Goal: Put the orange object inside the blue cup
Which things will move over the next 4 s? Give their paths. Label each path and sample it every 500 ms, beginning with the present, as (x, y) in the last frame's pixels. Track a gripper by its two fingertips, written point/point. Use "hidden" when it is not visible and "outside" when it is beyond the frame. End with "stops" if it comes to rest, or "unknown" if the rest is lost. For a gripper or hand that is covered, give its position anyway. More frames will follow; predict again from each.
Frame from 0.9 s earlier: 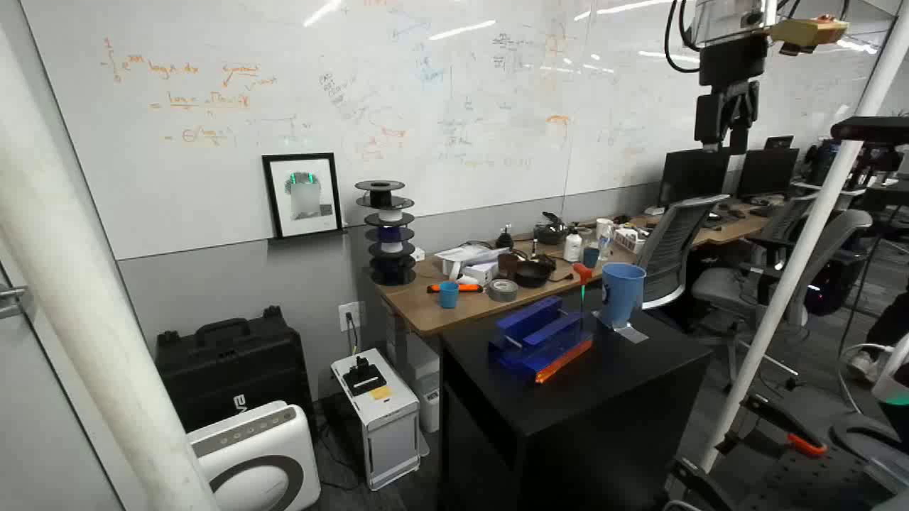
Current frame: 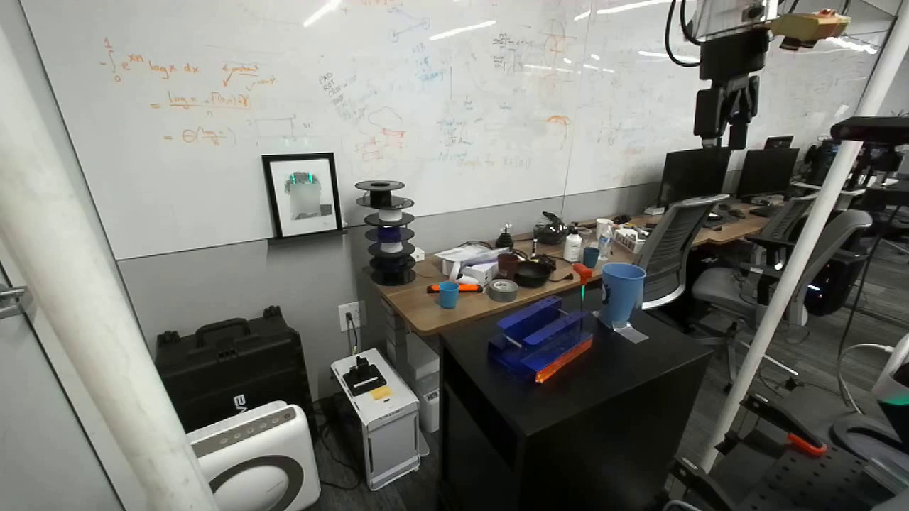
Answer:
orange T-handle hex key: (582, 290) (582, 290) (582, 290) (582, 290) (582, 290) (581, 292) (578, 278) (609, 236) (647, 213)
gripper: (736, 150)/(713, 163) (670, 180)/(642, 192) (602, 229)/(568, 236) (589, 264)/(554, 269) (592, 279)/(561, 283) (581, 283)/(571, 284) (575, 271)/(568, 272) (604, 226)/(596, 227) (655, 194)/(647, 194)

